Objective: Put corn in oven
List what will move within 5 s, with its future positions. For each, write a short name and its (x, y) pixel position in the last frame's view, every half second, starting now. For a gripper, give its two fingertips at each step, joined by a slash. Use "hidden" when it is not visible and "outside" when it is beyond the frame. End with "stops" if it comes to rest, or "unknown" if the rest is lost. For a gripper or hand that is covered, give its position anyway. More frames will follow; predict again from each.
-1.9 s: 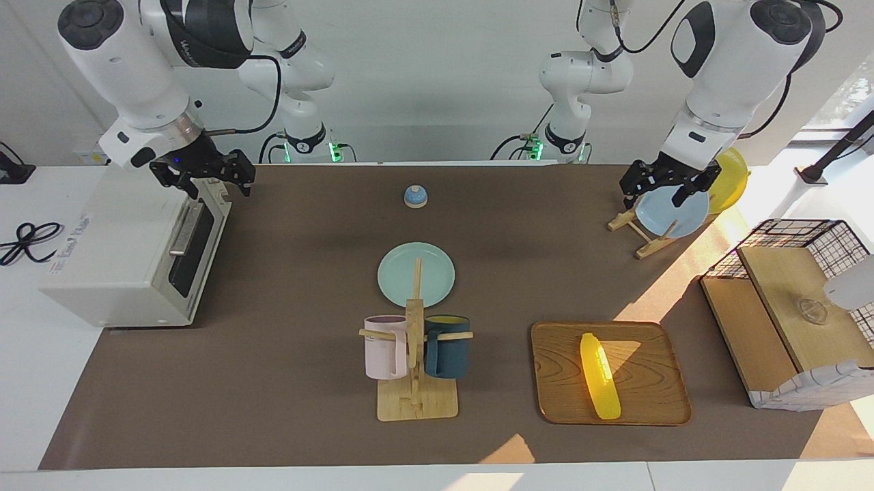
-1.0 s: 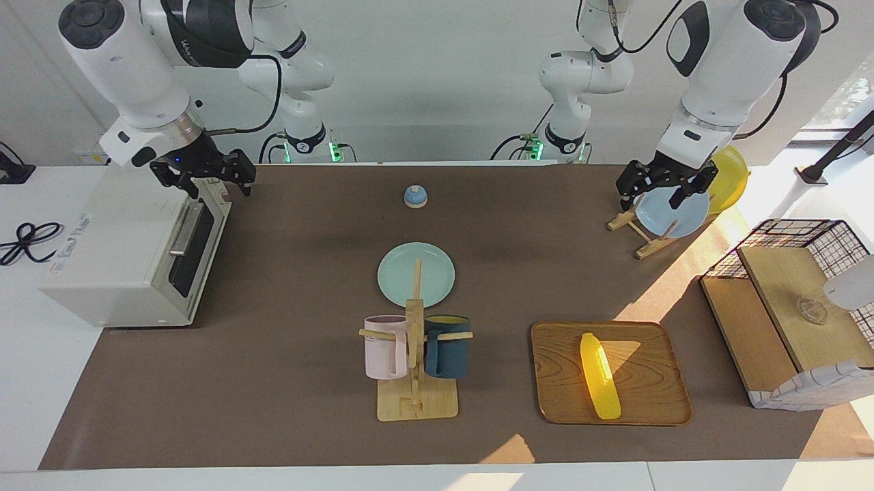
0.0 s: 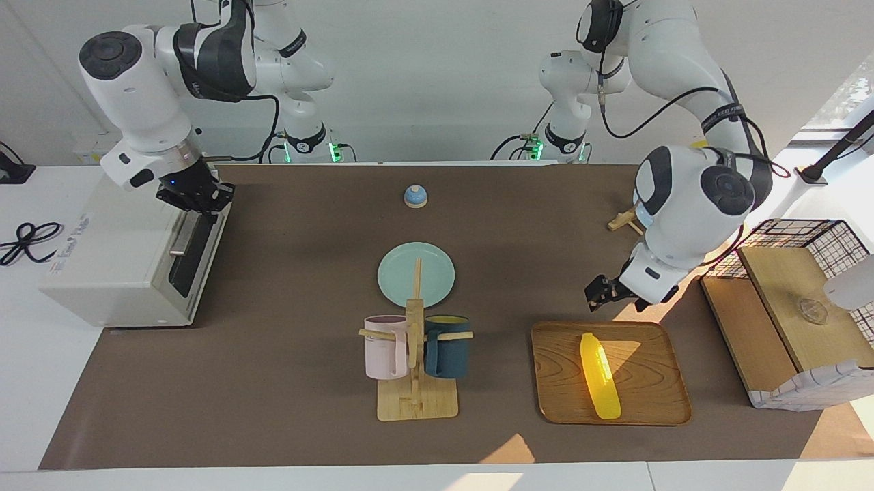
yellow corn cob: (599, 375) (599, 375) (599, 375) (599, 376) (593, 353) (565, 317) (502, 265) (454, 275) (425, 282) stops
oven door with glass window: (199, 254) (199, 254) (199, 254) (200, 254) (221, 259) (235, 264) stops
robot's left gripper: (597, 307)/(639, 306) (583, 358)/(624, 360) (580, 376)/(620, 380) (587, 378)/(614, 382) (587, 371)/(611, 374) (561, 313)/(588, 314) (482, 266)/(506, 266) (423, 268)/(445, 269) (410, 284)/(432, 285) (405, 280)/(441, 281) (495, 269)/(536, 266)
robot's right gripper: (211, 219)/(215, 219) (186, 228)/(187, 228) (184, 233)/(185, 233) (185, 234)/(186, 234) (236, 246)/(236, 246) (272, 269)/(273, 269) (276, 274)/(278, 274) (265, 272)/(284, 273) (289, 271)/(309, 273) (291, 273)/(312, 274) (335, 270)/(356, 270)

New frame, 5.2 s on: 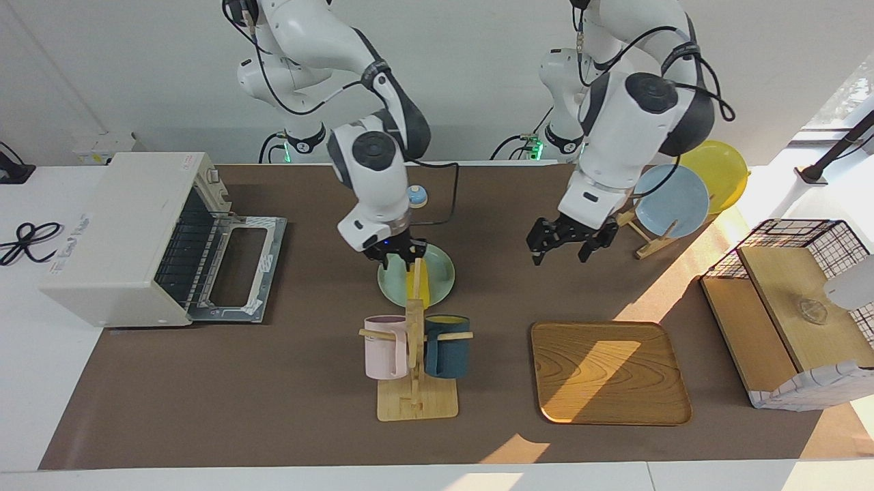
yellow corn cob: (418, 282) (418, 282) (422, 281) (418, 281) (399, 277) (334, 254) (259, 244) (219, 256) (196, 256) (193, 253) (197, 248)
pale green plate: (417, 274) (417, 274) (416, 282) (413, 283) (399, 278) (342, 255) (267, 245) (227, 258) (205, 257) (199, 254) (195, 250)
robot's left gripper: (550, 262)/(593, 259) (635, 226)/(680, 225) (628, 209)/(672, 207) (623, 206)/(668, 205) stops
robot's right gripper: (395, 269)/(416, 270) (438, 278)/(456, 280) (443, 280)/(455, 281) (440, 282)/(457, 283) (438, 281)/(440, 281) (386, 257)/(388, 257) (302, 249)/(304, 249) (268, 254)/(269, 254) (239, 252)/(241, 253) (223, 252)/(224, 252) (222, 251)/(238, 253)

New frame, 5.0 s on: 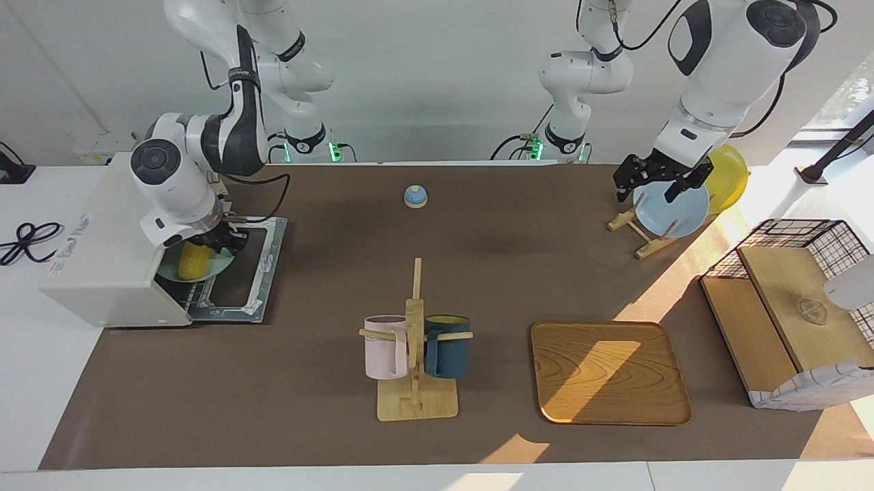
yellow corn cob: (197, 248) (199, 247) (199, 247) (199, 247) (187, 245) (176, 243) (175, 243) (175, 243) (175, 243) hidden hidden
pale green plate: (195, 250) (197, 250) (197, 250) (197, 250) (190, 247) (178, 245) (175, 245) (175, 245) (175, 245) hidden hidden
oven door with glass window: (239, 269) (239, 269) (239, 269) (239, 269) (232, 262) (211, 255) (205, 254) stops
robot's right gripper: (222, 251)/(237, 253) (269, 258)/(270, 258) (284, 267)/(284, 267) (284, 265)/(284, 265) (272, 257)/(272, 257) (222, 236)/(222, 236) (208, 213)/(209, 213) (221, 216)/(221, 216) (226, 231)/(227, 231) (212, 229)/(213, 229) (208, 222)/(211, 222)

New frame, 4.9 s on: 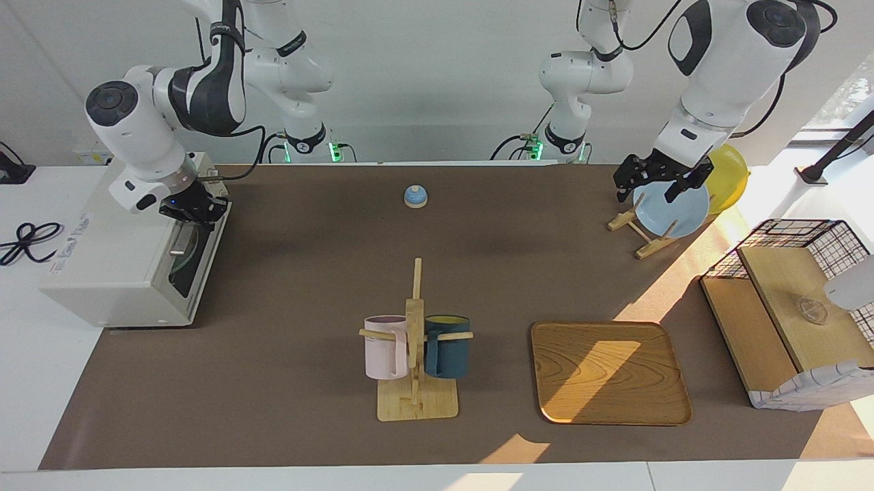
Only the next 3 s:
robot's right gripper: (209, 225)/(211, 225) (189, 205)/(222, 203) (195, 192)/(243, 186) (199, 193)/(247, 186) (195, 191)/(243, 184) stops

